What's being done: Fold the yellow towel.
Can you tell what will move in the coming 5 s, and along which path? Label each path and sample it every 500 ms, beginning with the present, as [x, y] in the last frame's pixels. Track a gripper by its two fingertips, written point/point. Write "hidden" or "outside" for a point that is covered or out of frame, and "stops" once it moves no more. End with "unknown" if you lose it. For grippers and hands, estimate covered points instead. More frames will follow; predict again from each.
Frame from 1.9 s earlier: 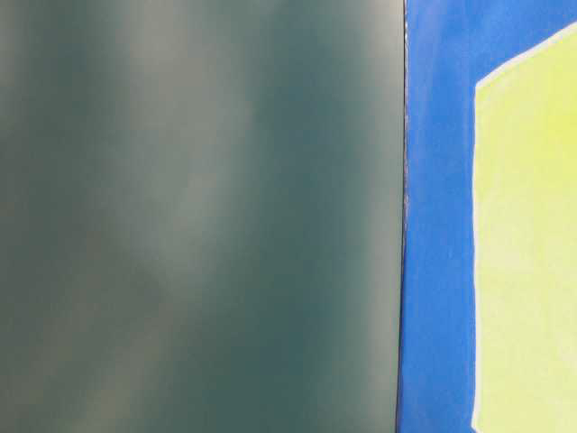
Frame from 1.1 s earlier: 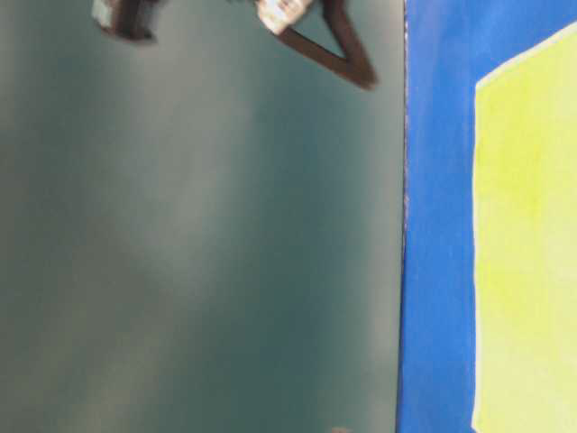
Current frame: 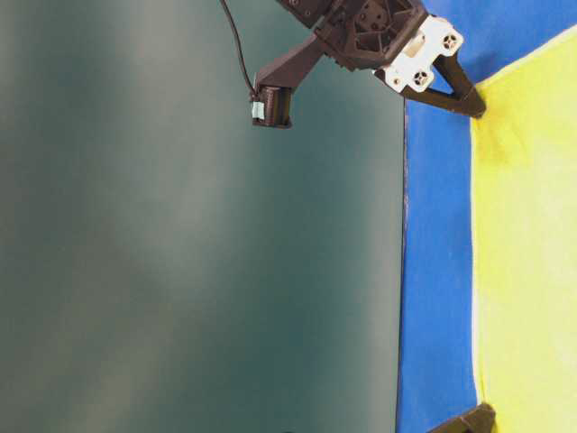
yellow towel: [527, 240] [503, 244] [511, 241] [552, 209] [562, 216] [567, 221] [567, 221] [568, 228] [567, 230] [552, 230] [484, 229]
right gripper: [481, 115]/[484, 111] [432, 112]/[436, 107] [439, 110]/[443, 106] [532, 82]/[536, 75] [560, 55]/[562, 48] [557, 45]/[570, 28] [479, 70]/[507, 45] [550, 73]/[556, 58] [575, 71]/[575, 64] [540, 73]/[544, 67] [397, 73]/[401, 67]
left gripper: [487, 404]/[494, 411] [427, 406]/[434, 413] [456, 430]/[462, 431] outside outside outside outside outside outside outside outside

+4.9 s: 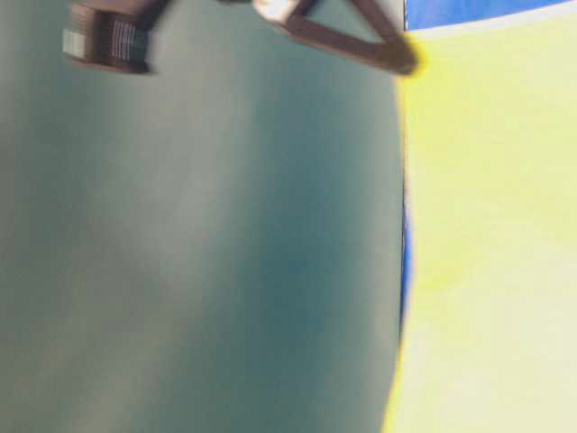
yellow towel: [490, 230] [456, 222] [421, 261] [450, 152] [446, 79] [470, 27] [496, 97] [510, 139] [515, 146] [519, 163] [521, 174]
right gripper: [412, 72]/[417, 66] [328, 78]/[333, 71] [312, 102]/[317, 97] [287, 182]/[291, 177] [295, 134]/[298, 129] outside outside [394, 197]/[398, 193] [402, 205]/[408, 198] [362, 192]/[369, 186] [316, 68]/[322, 63]
left gripper: outside outside [330, 403]/[343, 413] [337, 124]/[356, 139] [347, 3]/[371, 4] outside outside [575, 188]/[575, 203] [575, 200]/[575, 229] [416, 273]/[457, 324] outside

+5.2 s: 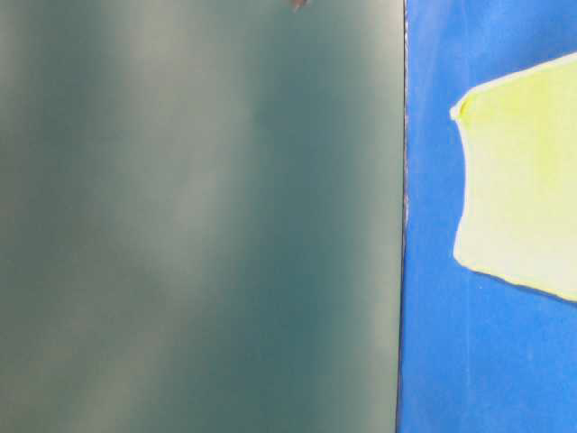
yellow towel: [521, 179] [521, 179] [521, 179] [521, 179] [521, 179] [520, 181] [507, 179] [488, 174] [479, 169] [532, 159] [544, 165]
right gripper: [295, 10]/[301, 5] outside [321, 57]/[329, 49] [430, 111]/[437, 103] [476, 127]/[483, 119] [474, 131]/[478, 126] [447, 127]/[451, 122] [410, 111]/[415, 106] [397, 95]/[403, 89] [520, 81]/[526, 73] [570, 72]/[572, 64]
left gripper: outside outside [261, 361]/[274, 380] [403, 259]/[414, 269] [467, 233]/[476, 240] [473, 233]/[480, 239] [440, 227]/[447, 233] [404, 228]/[412, 234] [397, 234]/[406, 241] [539, 260]/[545, 269] [575, 266]/[575, 279]

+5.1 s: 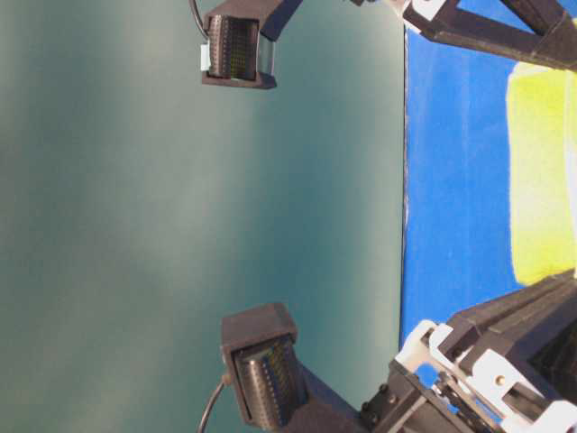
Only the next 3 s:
right gripper: [575, 70]/[575, 62] [493, 50]/[497, 40] [409, 29]/[417, 18] outside outside outside outside
left gripper: [575, 266]/[575, 280] [480, 324]/[485, 340] [383, 382]/[393, 400] outside outside outside outside

